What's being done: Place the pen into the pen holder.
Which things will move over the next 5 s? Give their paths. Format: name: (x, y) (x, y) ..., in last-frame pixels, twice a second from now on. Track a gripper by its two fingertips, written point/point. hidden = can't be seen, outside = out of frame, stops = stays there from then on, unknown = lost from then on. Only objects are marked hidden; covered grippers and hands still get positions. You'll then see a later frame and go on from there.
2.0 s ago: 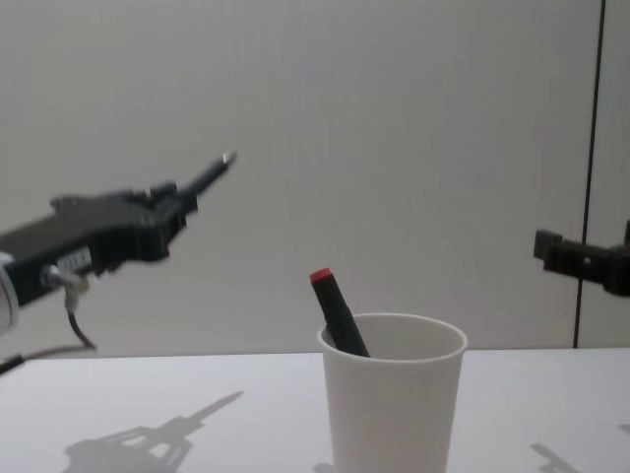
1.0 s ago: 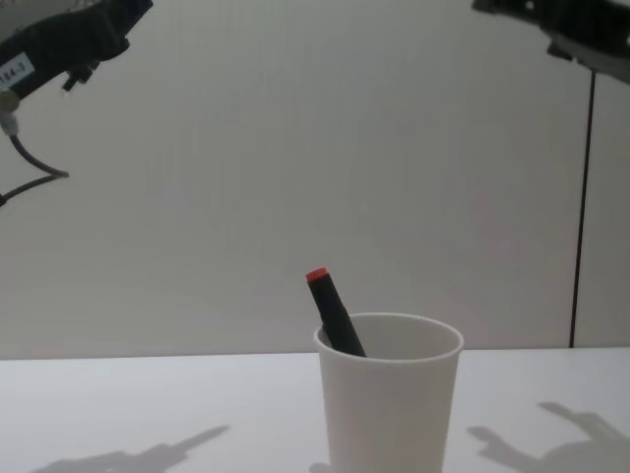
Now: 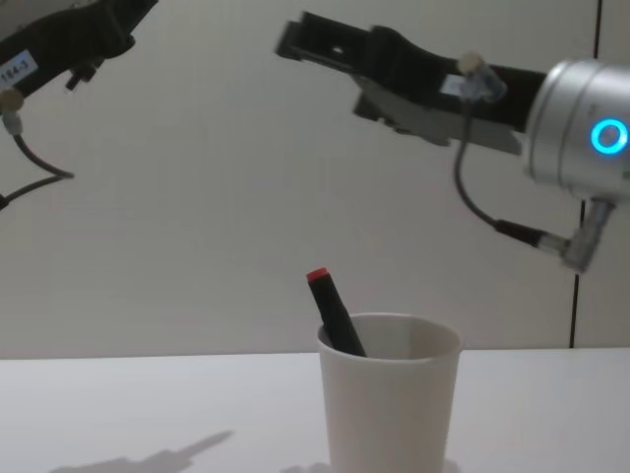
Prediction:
black pen with silver tip: (141, 10) (153, 2) (171, 4) (173, 7) (167, 12) (174, 22) (189, 26) (191, 17) (193, 11) stops
left gripper: (127, 0)/(150, 0) (140, 0)/(161, 0) (156, 0)/(178, 0) (159, 0)/(181, 0) (154, 0)/(175, 0) (171, 0)/(193, 0) (187, 0)/(209, 1) stops
right gripper: (286, 39)/(364, 104) (245, 0)/(298, 37) (245, 0)/(293, 0) (260, 0)/(302, 0) (278, 0)/(311, 0) (293, 0)/(327, 0) (268, 0)/(302, 0) (239, 0)/(273, 5) (214, 0)/(248, 9) (210, 0)/(233, 2) (213, 0)/(223, 0)

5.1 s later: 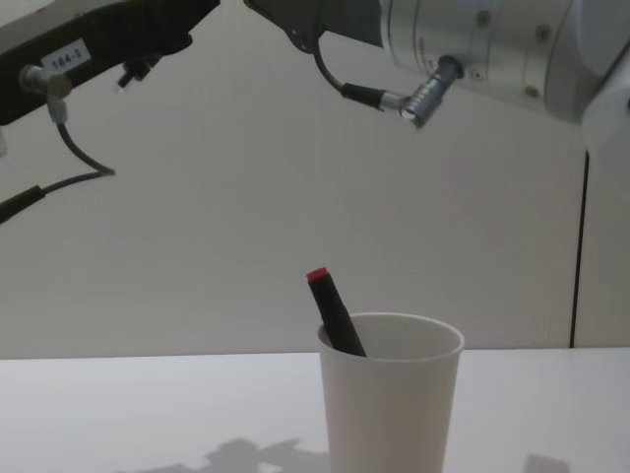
left gripper: (191, 0)/(212, 0) (191, 0)/(212, 0) (191, 0)/(212, 0) (191, 0)/(212, 0) (191, 0)/(212, 0) (178, 0)/(221, 0) (162, 0)/(233, 0) (146, 0)/(246, 0) (154, 0)/(258, 0) stops
right gripper: (214, 0)/(222, 0) (214, 0)/(222, 0) (214, 0)/(222, 0) (214, 0)/(222, 0) (214, 0)/(222, 0) (214, 0)/(222, 0) (215, 0)/(223, 0) (215, 0)/(223, 0) (252, 0)/(260, 0) (350, 0)/(359, 0) (472, 0)/(481, 0)

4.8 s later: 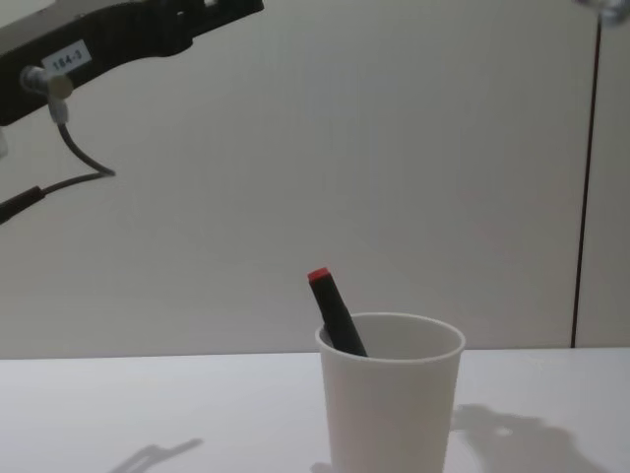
black pen with silver tip: hidden (485, 1) (503, 3) (486, 40) (412, 150) (352, 264) (331, 326) (338, 371) (344, 390) stops
black marker with red end: (357, 370) (357, 370) (357, 370) (357, 370) (357, 370) (359, 371) (363, 375) (366, 375) (370, 375) stops
right gripper: (438, 0)/(448, 0) (522, 0)/(532, 0) (500, 0)/(513, 0) (455, 17)/(472, 15) (368, 105)/(389, 99) (297, 223)/(320, 215) (269, 270)/(299, 255) (268, 240)/(319, 212) (267, 218)/(351, 173) (336, 175)/(438, 115) (415, 133)/(519, 68)

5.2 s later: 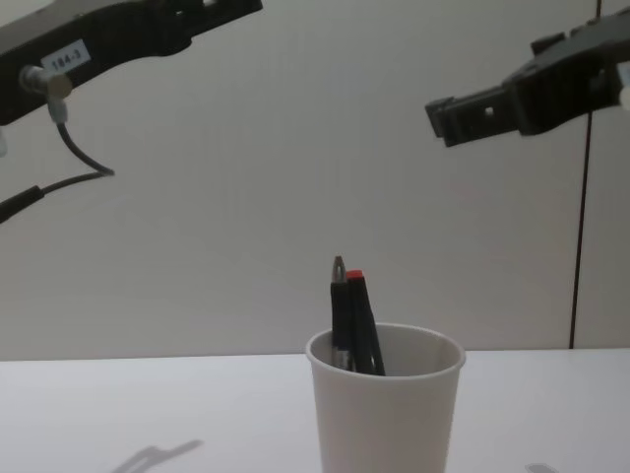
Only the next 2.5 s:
left gripper: (154, 0)/(257, 0) (154, 0)/(257, 0) (181, 1)/(275, 17) (211, 124)/(305, 145) (219, 206)/(312, 236) (219, 214)/(312, 246)
right gripper: (436, 121)/(541, 55) (453, 111)/(559, 45) (453, 124)/(559, 60) (463, 175)/(562, 129) (492, 219)/(587, 189) (537, 257)/(628, 240)

